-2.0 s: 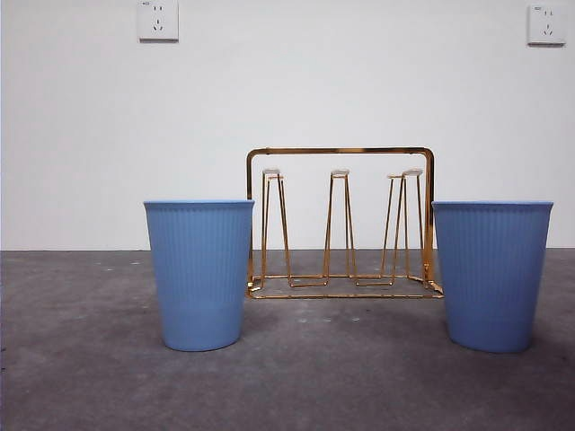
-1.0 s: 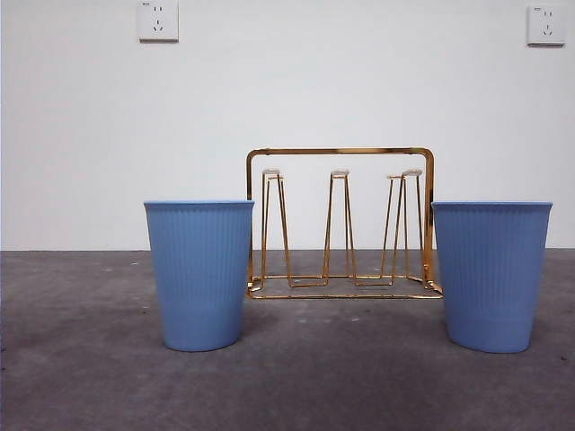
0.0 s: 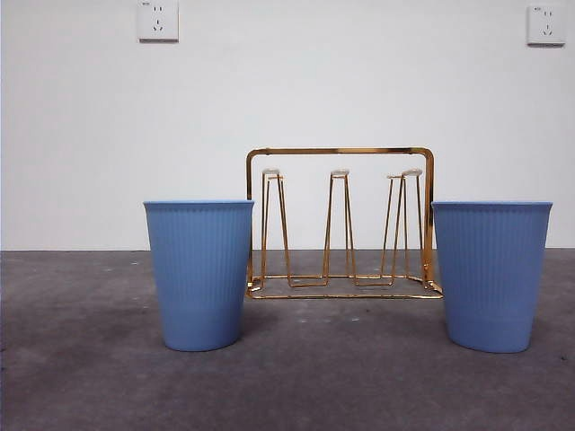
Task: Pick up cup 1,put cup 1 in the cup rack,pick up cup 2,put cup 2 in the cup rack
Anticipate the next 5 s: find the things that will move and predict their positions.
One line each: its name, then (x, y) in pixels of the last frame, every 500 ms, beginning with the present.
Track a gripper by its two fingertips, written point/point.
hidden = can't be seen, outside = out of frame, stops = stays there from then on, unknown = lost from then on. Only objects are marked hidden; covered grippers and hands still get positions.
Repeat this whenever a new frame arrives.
blue ribbed cup: (491, 274) (491, 274) (491, 274) (492, 272) (452, 80) hidden hidden hidden hidden hidden hidden
right gripper: outside (481, 0)/(540, 28) (483, 195)/(568, 213) (525, 240)/(541, 240) outside outside outside outside outside outside outside

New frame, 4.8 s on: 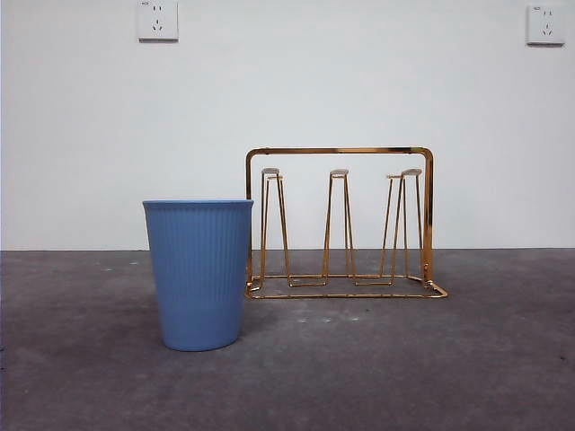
blue ribbed cup: hidden (388, 0) (399, 13) (404, 17) (411, 37) (417, 75) (410, 112) (406, 135) (409, 171) (410, 202) (410, 217)
left gripper: outside outside outside outside outside (383, 64)/(449, 51) (378, 99)/(442, 92) (375, 122)/(439, 117) (377, 156)/(441, 154) (379, 185)/(442, 185) (378, 199)/(441, 200)

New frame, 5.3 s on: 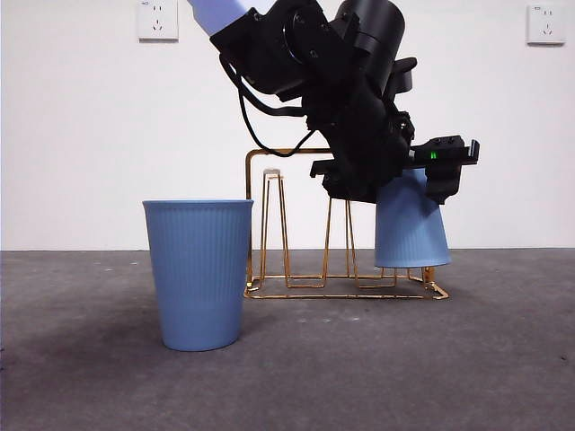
blue ribbed cup: (411, 219) (413, 219) (415, 219) (423, 217) (426, 218) (417, 223) (411, 223) (408, 219) (401, 216) stops
left gripper: (378, 202)/(442, 204) (380, 204)/(445, 204) (382, 209)/(447, 208) (388, 219)/(454, 214) (389, 227)/(462, 222) (388, 236)/(469, 225) (380, 228)/(462, 211) (376, 208)/(456, 184) (362, 108)/(440, 71) outside outside
right gripper: outside outside outside outside outside outside outside outside outside (350, 0)/(376, 28) (299, 85)/(335, 111)

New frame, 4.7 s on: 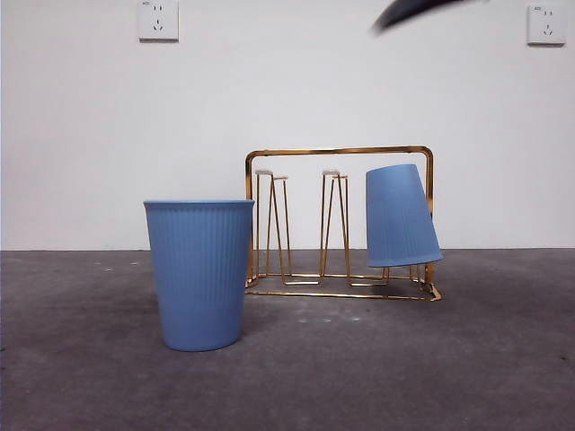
blue ribbed cup: (199, 272) (199, 272) (206, 269) hidden hidden hidden hidden hidden hidden (281, 16) (247, 69)
right gripper: (350, 0)/(376, 28) (267, 139)/(308, 164) (233, 234)/(265, 248) outside outside outside outside outside outside outside outside

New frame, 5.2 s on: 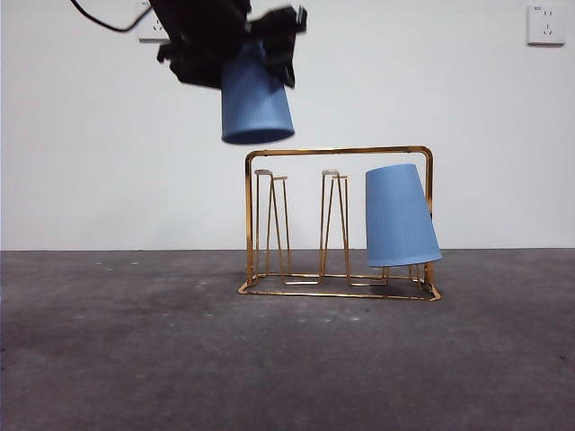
blue ribbed cup: (256, 96) (260, 124) (258, 161) (256, 206) (255, 216) stops
left gripper: (227, 89)/(293, 87) (232, 117)/(297, 117) (230, 152)/(294, 155) (229, 193)/(292, 200) (228, 210)/(293, 217) (209, 275)/(280, 276) (189, 222)/(267, 198) outside outside outside outside

